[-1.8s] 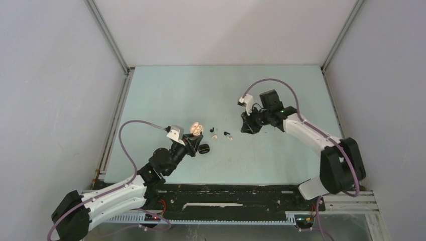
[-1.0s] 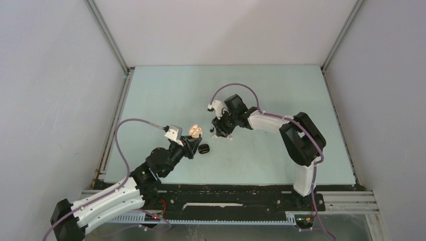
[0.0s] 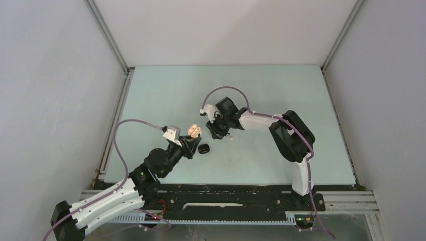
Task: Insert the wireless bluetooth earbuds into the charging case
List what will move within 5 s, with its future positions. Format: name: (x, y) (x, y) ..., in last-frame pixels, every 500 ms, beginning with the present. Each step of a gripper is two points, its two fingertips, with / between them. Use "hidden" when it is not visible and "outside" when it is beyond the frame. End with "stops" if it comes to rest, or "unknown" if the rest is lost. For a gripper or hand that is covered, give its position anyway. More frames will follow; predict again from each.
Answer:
pale pink charging case: (194, 131) (194, 131) (193, 131) (193, 130) (193, 130) (193, 132) (195, 134) (208, 137) (220, 143) (224, 147) (223, 146)
robot's left gripper: (197, 136)/(200, 137) (197, 136)/(200, 137) (196, 135)/(199, 137) (196, 136)/(199, 137) (196, 136)/(199, 137) (196, 137)/(199, 138) (196, 139)/(199, 140) (205, 144)/(207, 145) (223, 148)/(224, 150) (227, 154)/(228, 157) (223, 151)/(224, 153)
robot's right gripper: (213, 137)/(215, 134) (213, 137)/(215, 134) (213, 137)/(215, 134) (214, 137)/(215, 134) (214, 137)/(216, 133) (216, 136)/(217, 133) (230, 138)/(231, 135) (248, 135)/(247, 131) (243, 144)/(241, 141) (232, 150)/(230, 148) (223, 148)/(221, 147)

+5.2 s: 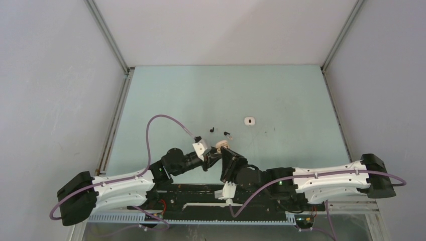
pale pink charging case: (222, 146) (224, 148) (224, 149) (224, 149) (224, 150) (224, 151) (225, 152) stops
robot's left gripper: (223, 151)/(224, 154) (224, 153)/(225, 156) (224, 154)/(225, 157) (224, 154)/(225, 157) (225, 155)/(226, 158) (225, 157)/(226, 160) stops
robot's right gripper: (223, 149)/(221, 148) (223, 149)/(220, 149) (224, 150)/(221, 150) (224, 152)/(221, 152) (224, 152)/(221, 152) (224, 153)/(221, 153) (224, 153)/(221, 153) (223, 154)/(220, 154) stops

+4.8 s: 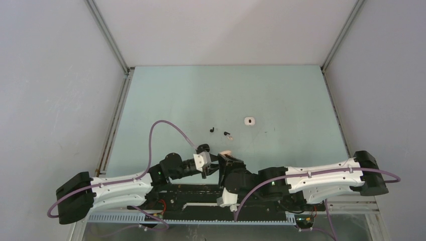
pale pink charging case: (225, 155) (226, 154) (227, 157) (230, 161) (235, 158) stops
pale pink earbud: hidden hidden (227, 160) (229, 163) (234, 161) stops
robot's left gripper: (226, 160)/(227, 163) (225, 159)/(226, 162) (226, 159)/(227, 162) (229, 165)/(230, 168) (236, 161)/(237, 164) stops
robot's right gripper: (224, 156)/(218, 155) (230, 152)/(212, 148) (267, 133)/(262, 114) (256, 142)/(256, 134) (249, 159)/(246, 150) (242, 164)/(239, 151) (240, 166)/(236, 153) (240, 167)/(235, 154) stops

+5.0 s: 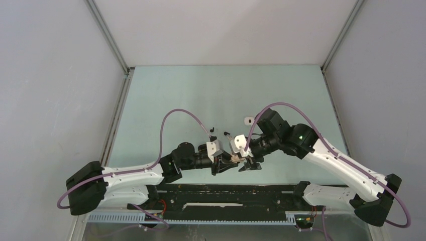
pale pink charging case: (237, 158) (237, 158) (237, 158) (236, 158) (236, 158) (236, 158) (236, 158) (236, 158) (236, 158) (235, 152) (233, 143)
pale pink earbud: (236, 160) (235, 160) (235, 160) (235, 160) (235, 160) (234, 160) (234, 160) (235, 160) (235, 160) (234, 155) (233, 146)
robot's left gripper: (237, 161)/(238, 164) (238, 161)/(239, 164) (237, 160)/(238, 163) (237, 159)/(238, 163) (237, 160)/(238, 163) (237, 160)/(238, 163) (237, 160)/(238, 163) (237, 160)/(238, 163) (238, 161)/(239, 164) (237, 156)/(238, 159) (233, 147)/(235, 150)
robot's right gripper: (238, 170)/(232, 155) (236, 170)/(230, 155) (237, 169)/(231, 155) (239, 169)/(234, 155) (237, 166)/(233, 155) (235, 161)/(233, 154) (235, 159)/(234, 155) (236, 160)/(234, 154) (235, 159)/(235, 155) (237, 149)/(236, 145) (238, 140)/(238, 136)

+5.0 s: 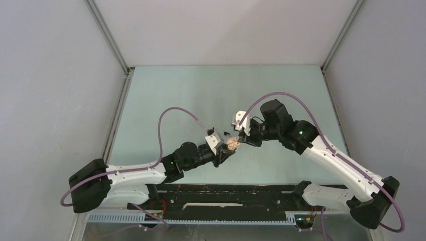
pale pink charging case: (233, 143) (230, 141) (229, 142) (229, 145) (231, 150) (232, 155) (233, 157) (234, 158) (214, 148) (200, 144) (200, 144)
pale pink earbud: (233, 146) (231, 144) (230, 145) (229, 147) (231, 153) (232, 157) (232, 160) (233, 160) (216, 150) (202, 146) (202, 146)
robot's left gripper: (233, 148)/(235, 150) (232, 145)/(233, 148) (231, 146)/(232, 149) (231, 146)/(232, 148) (230, 153)/(231, 156) (233, 159)/(234, 162) (234, 161)/(235, 164) (234, 161)/(235, 164) (216, 152)/(218, 155) (203, 148)/(205, 150) (202, 149)/(204, 151)
robot's right gripper: (238, 140)/(238, 136) (237, 140)/(238, 137) (235, 142)/(236, 139) (234, 140)/(236, 131) (244, 148)/(245, 131) (241, 158)/(240, 140) (238, 159)/(237, 143) (238, 154)/(237, 137) (237, 139)/(238, 132) (232, 146)/(230, 139) (232, 145)/(229, 137)

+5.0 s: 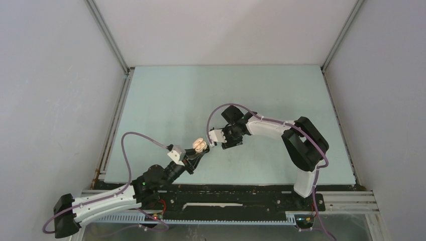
robot's right gripper: (232, 145)/(229, 137) (232, 141)/(231, 137) (233, 142)/(232, 140) (234, 166)/(237, 159) (241, 155)/(241, 148) (234, 160)/(233, 154) (233, 160)/(233, 155) (234, 160)/(234, 155) (234, 159)/(235, 155) (235, 157)/(235, 156) (242, 142)/(242, 141)

